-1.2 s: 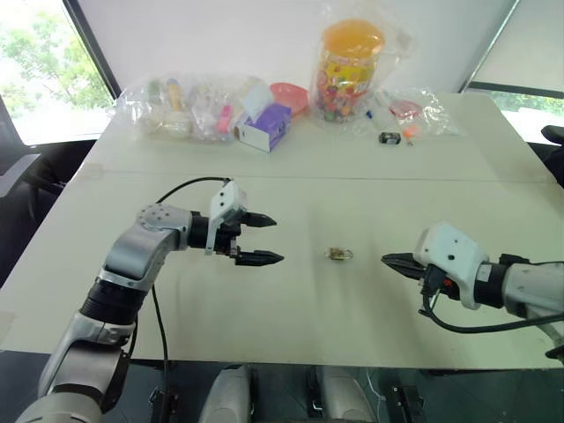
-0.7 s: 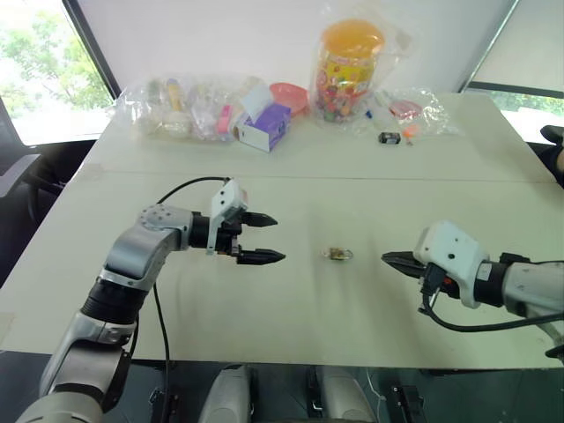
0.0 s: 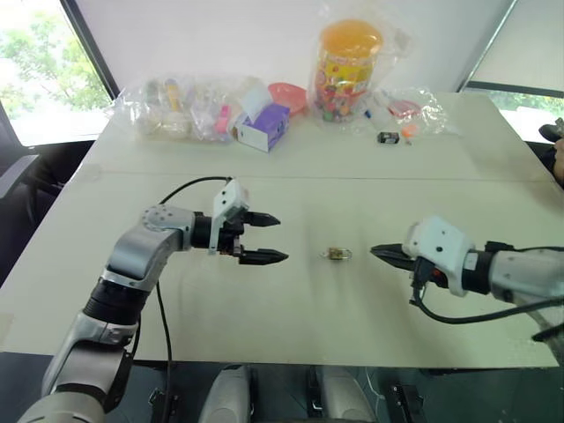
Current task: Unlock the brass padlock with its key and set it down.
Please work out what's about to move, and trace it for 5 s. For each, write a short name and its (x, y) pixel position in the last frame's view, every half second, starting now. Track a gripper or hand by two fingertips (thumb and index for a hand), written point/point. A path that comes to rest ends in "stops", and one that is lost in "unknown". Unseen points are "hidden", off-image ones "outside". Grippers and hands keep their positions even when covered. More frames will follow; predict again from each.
brass padlock: (340, 254) (339, 254) (338, 255) (334, 256) (327, 242) (320, 228) (317, 222) (316, 219) (316, 219) (320, 224) (320, 231)
small metal key: (327, 255) (326, 255) (324, 255) (320, 255) (312, 241) (304, 227) (302, 221) (300, 219) (301, 219) (304, 223) (305, 230)
left gripper: (281, 222)/(289, 256) (283, 221)/(292, 256) (284, 221)/(293, 256) (285, 220)/(294, 255) (292, 220)/(299, 245) (298, 220)/(303, 235) (299, 216)/(304, 229) (296, 211)/(301, 222) (303, 215)/(306, 222) (308, 221)/(308, 224) (308, 220)/(313, 230)
right gripper: (371, 248)/(370, 252) (353, 244)/(349, 260) (338, 246)/(334, 266) (327, 249)/(325, 262) (319, 234)/(318, 248) (311, 218)/(312, 234) (309, 212)/(309, 228) (308, 210)/(309, 226) (308, 210)/(309, 226) (311, 214)/(311, 230) (310, 223)/(310, 238)
human hand: (558, 144)/(562, 135) (556, 145)/(562, 137) (555, 146)/(562, 141) stops

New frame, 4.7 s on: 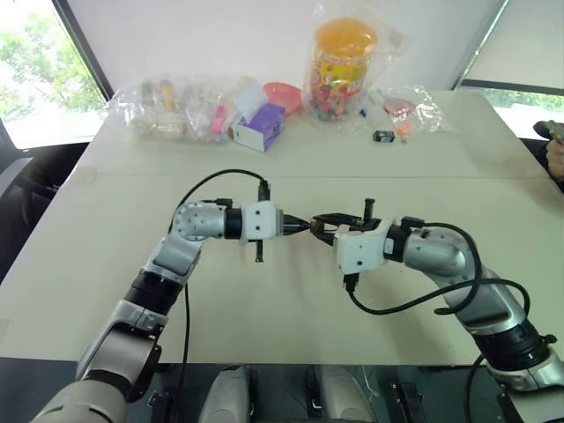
brass padlock: (322, 226) (319, 235) (318, 236) (317, 234) (317, 232) (311, 230) (307, 229) (310, 232) (313, 232) (320, 235) (326, 237)
small metal key: (306, 226) (304, 233) (303, 235) (302, 233) (302, 231) (297, 229) (293, 229) (295, 229) (298, 229) (305, 234) (312, 238)
left gripper: (310, 224)/(310, 226) (306, 217)/(315, 233) (308, 217)/(318, 236) (310, 224)/(318, 234) (310, 226)/(318, 232) (304, 224)/(311, 231) (300, 223)/(306, 231) (303, 224)/(309, 232) (305, 223)/(312, 232) (306, 225)/(315, 238) (306, 228)/(319, 244)
right gripper: (312, 218)/(312, 233) (308, 226)/(309, 241) (307, 228)/(308, 244) (306, 226)/(308, 242) (306, 224)/(308, 240) (320, 202)/(313, 237) (329, 198)/(321, 227) (322, 216)/(319, 229) (322, 231)/(321, 235) (338, 236)/(336, 240) (353, 242)/(351, 245)

